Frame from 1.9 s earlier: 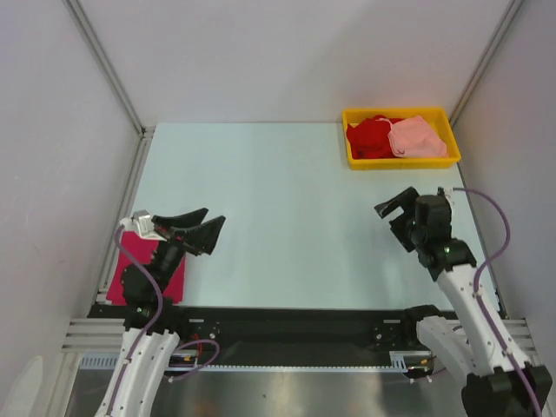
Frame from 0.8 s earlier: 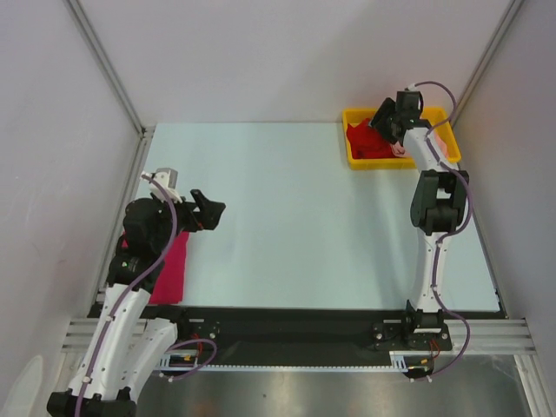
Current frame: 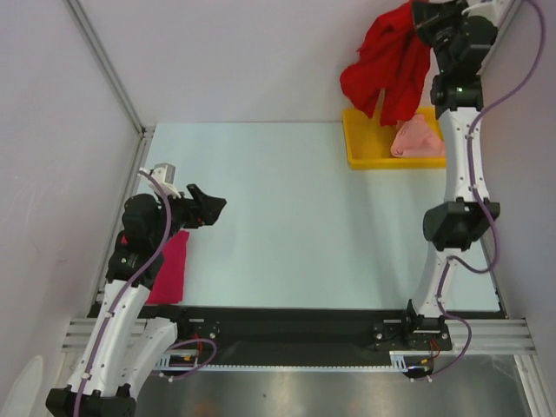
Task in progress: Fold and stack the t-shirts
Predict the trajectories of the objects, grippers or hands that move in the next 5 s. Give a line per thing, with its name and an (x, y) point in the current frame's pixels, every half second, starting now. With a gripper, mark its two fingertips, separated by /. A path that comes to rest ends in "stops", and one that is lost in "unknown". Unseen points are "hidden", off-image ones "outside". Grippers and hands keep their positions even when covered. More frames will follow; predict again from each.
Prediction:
red t-shirt: (389, 63) (367, 128) (344, 193) (330, 233) (329, 231) (323, 188) (314, 181) (307, 228) (300, 254) (293, 241) (287, 224)
robot's left gripper: (203, 201)/(224, 199) (211, 203)/(228, 203) (275, 253)/(296, 256) (307, 240)/(326, 243) (317, 257)/(319, 257) (279, 165)/(279, 165) (242, 190)/(242, 190) (226, 232)/(247, 234) (239, 227)/(262, 228) (257, 227)/(257, 227) (210, 188)/(210, 188)
robot's right gripper: (412, 3)/(412, 3) (330, 173)/(349, 183) (365, 224)/(386, 237) (365, 231)/(382, 242) (369, 232)/(373, 235) (357, 167)/(357, 167) (349, 198)/(349, 198) (355, 244)/(376, 255) (349, 231)/(371, 243) (356, 235)/(357, 235) (371, 190)/(371, 190)

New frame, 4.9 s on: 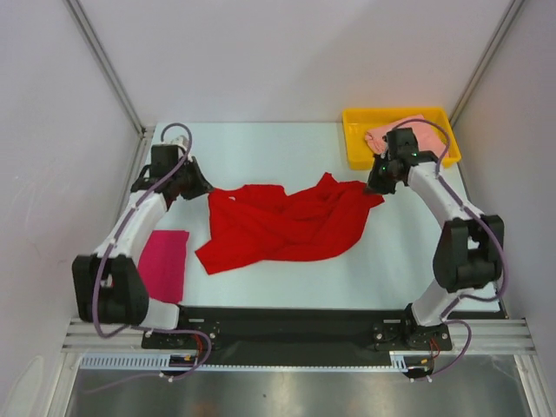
red t-shirt: (287, 224) (291, 224) (295, 225) (299, 225) (295, 213) (295, 188) (300, 208) (308, 218) stops
robot's left gripper: (213, 189)/(213, 189) (203, 231)/(216, 224) (227, 201)/(247, 198) (249, 200)/(260, 199) (242, 166)/(242, 166) (197, 137)/(197, 137) (172, 140)/(172, 140) (243, 130)/(244, 130) (214, 156)/(228, 154) (212, 262)/(226, 256) (201, 269)/(219, 259)
robot's right gripper: (366, 192)/(366, 192) (381, 250)/(402, 263) (375, 229)/(397, 243) (376, 225)/(388, 232) (385, 192)/(385, 192) (414, 173)/(414, 173) (426, 180)/(426, 180) (388, 168)/(396, 173) (387, 200)/(406, 209) (388, 269)/(395, 276) (369, 266)/(377, 272)

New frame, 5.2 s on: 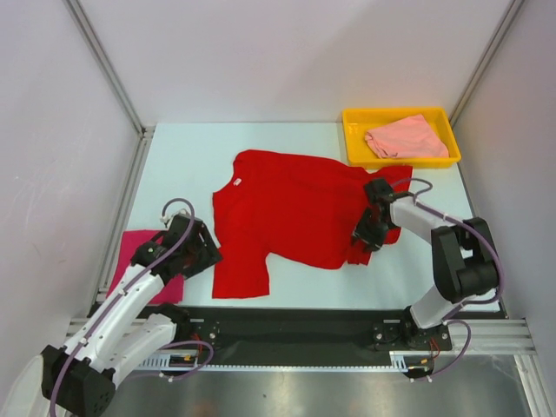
red t-shirt: (306, 215) (307, 215) (307, 215) (307, 215) (307, 215) (307, 215) (308, 212) (310, 202) (259, 224) (179, 290) (257, 238)
robot's left gripper: (202, 268)/(220, 257) (203, 267)/(222, 257) (200, 262)/(219, 252) (194, 267)/(213, 256) (199, 290)/(209, 282) (210, 292)/(220, 283) (213, 294)/(218, 290) (202, 212)/(202, 212) (127, 143)/(127, 143) outside (161, 49)/(161, 49)
robot's right gripper: (354, 244)/(364, 250) (380, 256)/(390, 263) (378, 262)/(387, 268) (380, 265)/(385, 269) (386, 270)/(386, 270) (386, 270)/(386, 270) (386, 271)/(386, 271) (381, 236)/(381, 236) (397, 212)/(397, 212) (415, 215)/(415, 215) (386, 169)/(386, 169)

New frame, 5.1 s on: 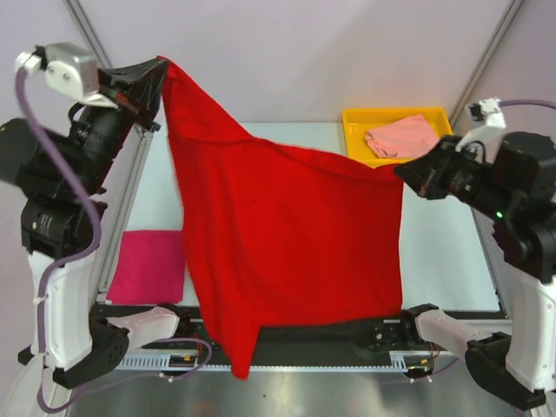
red t-shirt: (274, 228) (196, 236) (220, 278) (281, 257) (295, 236) (295, 237) (295, 247) stops
robot's left gripper: (161, 57)/(161, 57) outside (89, 83)/(89, 83) (266, 146)/(266, 146) (267, 108)/(267, 108) (259, 127)/(259, 127) (234, 151)/(234, 151) (222, 186)/(222, 186) (218, 207)/(218, 207) (218, 218)/(218, 218) (217, 223)/(217, 223)
robot's right gripper: (397, 168)/(397, 168) (434, 219)/(434, 219) (402, 183)/(402, 183) (401, 203)/(401, 203) (412, 185)/(412, 185) (410, 196)/(410, 196) (406, 217)/(406, 217) (403, 229)/(403, 229) (402, 236)/(402, 236) (402, 240)/(402, 240) (400, 244)/(400, 244)

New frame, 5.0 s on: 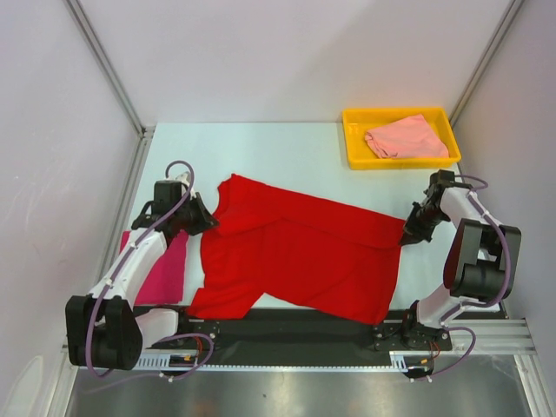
red t-shirt: (295, 251) (295, 251) (295, 251) (295, 251) (295, 251) (297, 246) (300, 236) (302, 231) stops
robot's left gripper: (217, 223)/(217, 223) (213, 232)/(222, 228) (212, 162)/(232, 156) (213, 173)/(231, 168) (223, 179)/(236, 174) (233, 178)/(233, 178) (228, 155)/(235, 151) (215, 164)/(229, 161) (225, 213)/(240, 209) (231, 217)/(238, 216) (245, 199)/(245, 199)
robot's right gripper: (400, 244)/(400, 244) (400, 246)/(401, 246) (396, 211)/(415, 226) (391, 213)/(408, 226) (390, 215)/(402, 225) (399, 221)/(400, 221) (405, 192)/(409, 195) (395, 185)/(415, 196) (333, 212)/(351, 219) (334, 214)/(351, 221) (315, 212)/(329, 220)

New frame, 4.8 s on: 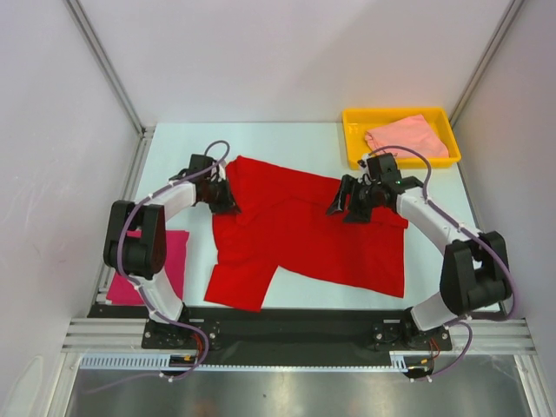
robot's left gripper: (241, 211)/(241, 211) (254, 175)/(254, 175) (253, 173)/(253, 173) (253, 157)/(253, 157) (254, 159)/(254, 159) (255, 157)/(255, 157) (254, 164)/(254, 164) (247, 175)/(247, 175) (237, 200)/(237, 200) (234, 213)/(234, 213) (218, 186)/(236, 179)
robot's right gripper: (326, 214)/(342, 221) (286, 196)/(294, 205) (264, 194)/(268, 200) (256, 189)/(261, 195) (250, 193)/(256, 199) (251, 189)/(255, 195) (255, 193)/(255, 193) (275, 201)/(275, 201) (273, 221)/(273, 221) (272, 230)/(274, 231) (318, 200)/(331, 207)

